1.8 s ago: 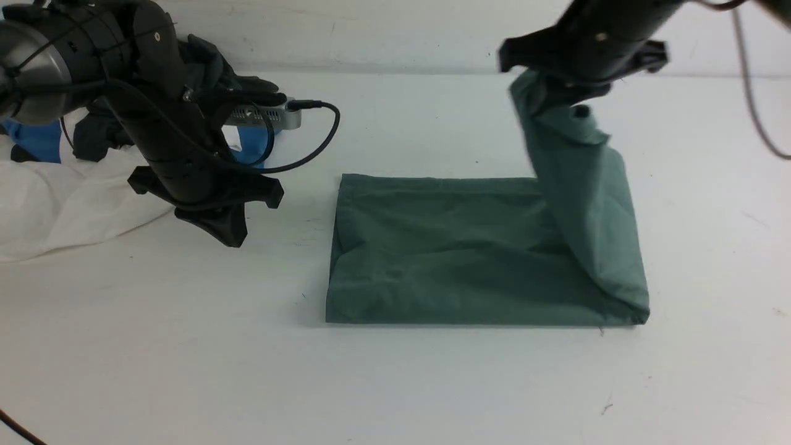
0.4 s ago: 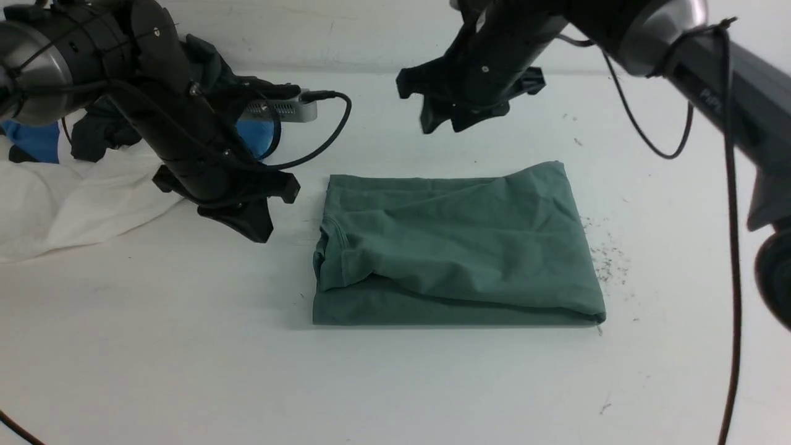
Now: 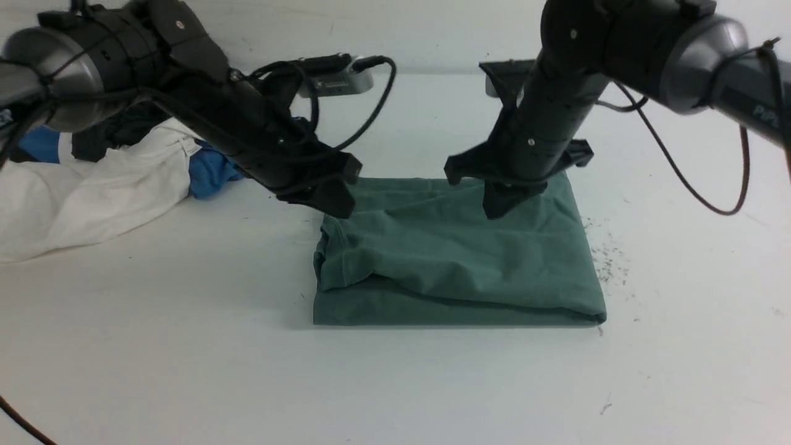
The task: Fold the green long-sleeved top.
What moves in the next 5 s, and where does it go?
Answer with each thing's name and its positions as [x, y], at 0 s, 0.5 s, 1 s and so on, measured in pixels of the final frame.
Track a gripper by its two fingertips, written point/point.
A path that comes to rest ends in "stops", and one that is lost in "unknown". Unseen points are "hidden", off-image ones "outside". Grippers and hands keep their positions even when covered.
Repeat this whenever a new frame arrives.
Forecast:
green long-sleeved top: [457, 250] [457, 250] [454, 252] [454, 252] [454, 252] [454, 252] [443, 243] [432, 241] stops
robot's left gripper: [354, 212]/[354, 212] [359, 284]/[359, 284] [335, 220]/[335, 220] [326, 153]/[326, 153] [323, 179]/[340, 180] [339, 195]/[357, 198] [343, 182]/[345, 182] [335, 162]/[337, 163] [312, 151]/[336, 159] [316, 180]/[338, 188] [325, 193]/[325, 193]
robot's right gripper: [489, 210]/[489, 210] [546, 281]/[547, 281] [554, 280]/[554, 280] [553, 273]/[553, 273] [552, 273]/[552, 273] [546, 274]/[546, 274] [543, 274]/[543, 274] [533, 286]/[533, 286] [523, 287]/[523, 287] stops

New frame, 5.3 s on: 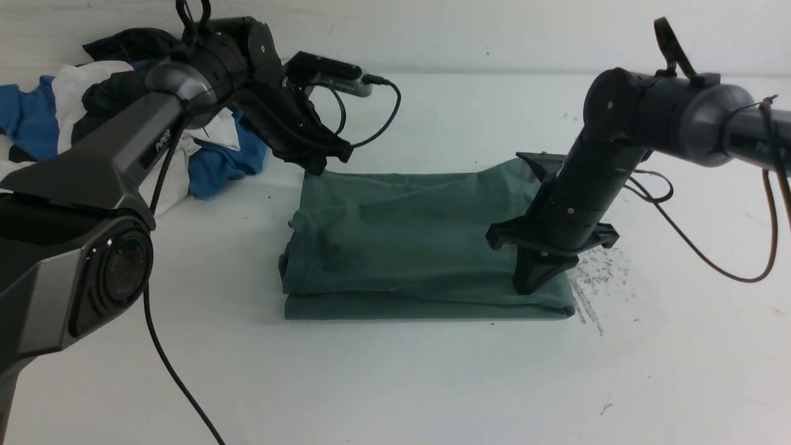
robot's left gripper: [323, 168]/[323, 168] [330, 131]/[330, 131] [321, 159]/[321, 159] [341, 190]/[341, 190] [327, 246]/[327, 246] [262, 118]/[262, 118] [135, 251]/[135, 251] [102, 327]/[102, 327] [103, 330]/[103, 330] [79, 325]/[79, 325] outside
robot's right gripper: [520, 287]/[520, 287] [508, 277]/[508, 277] [507, 278]/[507, 278] [524, 258]/[524, 258] [544, 291]/[544, 291] [729, 92]/[729, 92] outside outside stops

